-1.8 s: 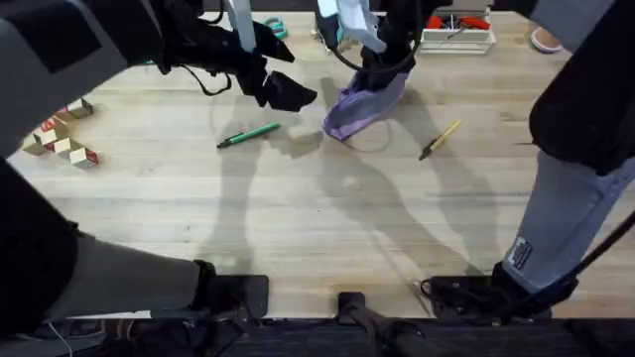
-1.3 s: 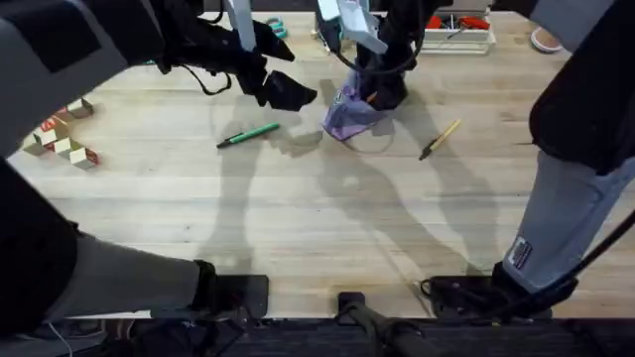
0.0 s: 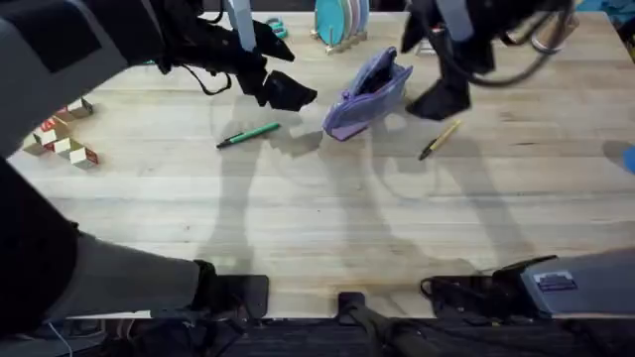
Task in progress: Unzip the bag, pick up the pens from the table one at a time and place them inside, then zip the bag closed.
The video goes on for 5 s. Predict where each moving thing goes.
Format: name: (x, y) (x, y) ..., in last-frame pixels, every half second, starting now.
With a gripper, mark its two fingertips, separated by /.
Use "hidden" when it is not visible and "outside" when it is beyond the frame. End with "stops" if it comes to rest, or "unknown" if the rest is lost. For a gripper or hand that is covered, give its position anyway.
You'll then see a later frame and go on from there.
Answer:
yellow pen: (440, 140) (440, 140) (440, 140) (440, 140) (440, 140) (440, 140) (440, 140) (439, 140) (439, 142) (442, 91) (442, 38)
robot's right gripper: (404, 105)/(399, 52) (445, 100)/(468, 49) (470, 67)/(522, 72) (477, 54)/(522, 84) (456, 76)/(497, 102) (437, 107)/(473, 129) (438, 115)/(469, 131) (451, 123)/(461, 127) (457, 126)/(457, 126) (466, 52)/(466, 52) (470, 23)/(470, 23)

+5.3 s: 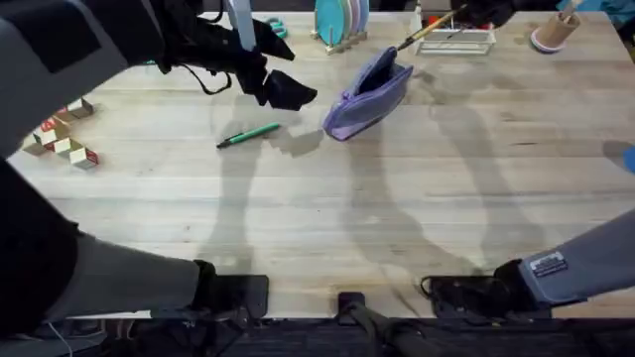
yellow pen: (431, 29) (408, 54) (375, 75) (365, 82) (361, 85) stops
robot's left gripper: (292, 56)/(313, 87) (292, 56)/(313, 88) (292, 56)/(313, 88) (292, 56)/(313, 88) (292, 56)/(313, 88) (292, 56)/(313, 88) (291, 54)/(312, 86) (254, 70)/(281, 106) (227, 84)/(253, 123) (232, 92)/(255, 129) (244, 118)/(263, 147)
robot's right gripper: (457, 8)/(457, 8) (434, 30)/(434, 30) (383, 61)/(383, 61) (372, 60)/(381, 66) (358, 52)/(396, 75) (358, 48)/(399, 67) (374, 5)/(429, 13) (390, 12)/(449, 13) stops

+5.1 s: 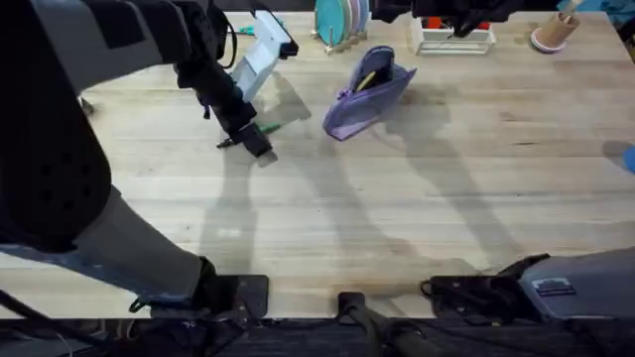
green pen: (248, 136) (248, 136) (249, 137) (249, 137) (250, 121) (272, 93) (310, 58) (385, 28) (393, 38) (385, 55) (377, 73)
robot's left gripper: (245, 117)/(264, 146) (246, 117)/(264, 146) (256, 130)/(258, 133) (258, 131)/(258, 131) (260, 133)/(260, 133) (276, 64)/(276, 64) (319, 50)/(319, 50) (395, 17)/(395, 17) (401, 28)/(401, 28) (392, 59)/(392, 59) (399, 55)/(399, 55)
robot's right gripper: (390, 13)/(450, 13) (389, 7)/(448, 8) (389, 7)/(448, 8) (390, 11)/(449, 11) (390, 13)/(450, 13) (391, 13)/(451, 13) (410, 8)/(470, 12) (506, 5)/(573, 22) stops

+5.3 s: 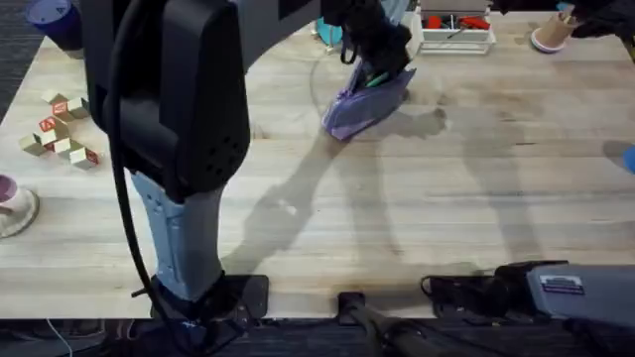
green pen: (372, 83) (368, 88) (364, 93) stops
robot's left gripper: (392, 68)/(392, 68) (366, 84)/(366, 84) (349, 72)/(382, 95) (348, 70)/(381, 94) (323, 37)/(356, 65) (298, 37)/(322, 65) (269, 59)/(287, 87) (261, 81)/(266, 117) (274, 67)/(277, 108) stops
robot's right gripper: (509, 4)/(576, 22) (509, 4)/(576, 22) (509, 5)/(576, 22) (504, 5)/(572, 21) (484, 1)/(559, 2) (475, 3)/(550, 0) (466, 0)/outside (444, 3)/outside (405, 14)/(473, 5) (377, 36)/(439, 6) (350, 71)/(386, 17)

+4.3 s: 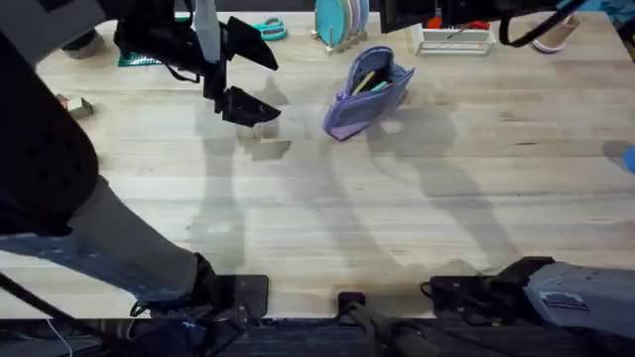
robot's left gripper: (275, 66)/(278, 107) (275, 66)/(278, 107) (275, 66)/(278, 107) (275, 65)/(278, 107) (270, 76)/(274, 113) (271, 75)/(275, 112) (271, 75)/(275, 112) (271, 75)/(275, 112) (270, 73)/(275, 110) (274, 68)/(278, 106) (279, 57)/(285, 96)
robot's right gripper: (396, 20)/(462, 5) (363, 56)/(410, 5) (343, 73)/(376, 17) (328, 96)/(351, 47) (325, 110)/(341, 64) (325, 122)/(338, 81) (334, 110)/(339, 92) (335, 102)/(335, 102) (334, 100)/(334, 100) (334, 96)/(334, 96) (335, 83)/(335, 83)

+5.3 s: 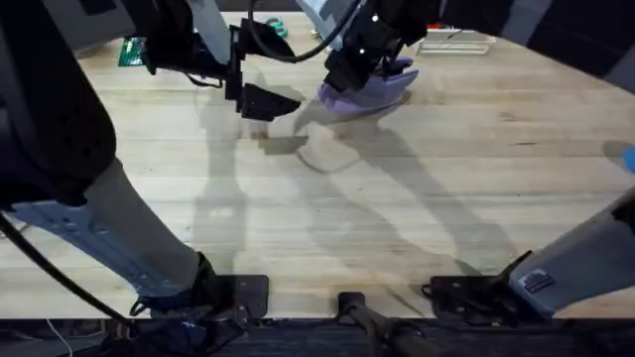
purple zipper pouch: (369, 82) (372, 79) (372, 78) (372, 78) (372, 78) (372, 78) (373, 79) (375, 79) (378, 79) (381, 79) (383, 78)
robot's left gripper: (293, 58)/(296, 98) (301, 58)/(303, 99) (301, 57)/(303, 97) (308, 52)/(309, 95) (327, 42)/(328, 85) (343, 57)/(351, 90) (344, 71)/(346, 76) (345, 74)/(345, 74) (347, 72)/(347, 72) (353, 70)/(354, 70) (356, 69)/(356, 69)
robot's right gripper: (336, 75)/(336, 75) (346, 62)/(346, 61) (348, 59)/(348, 59) (348, 59)/(348, 59) (348, 60)/(349, 60) (348, 60)/(349, 60) (348, 61)/(348, 60) (348, 61)/(348, 61) (355, 57)/(355, 57) (366, 52)/(366, 52) (376, 47)/(376, 47)

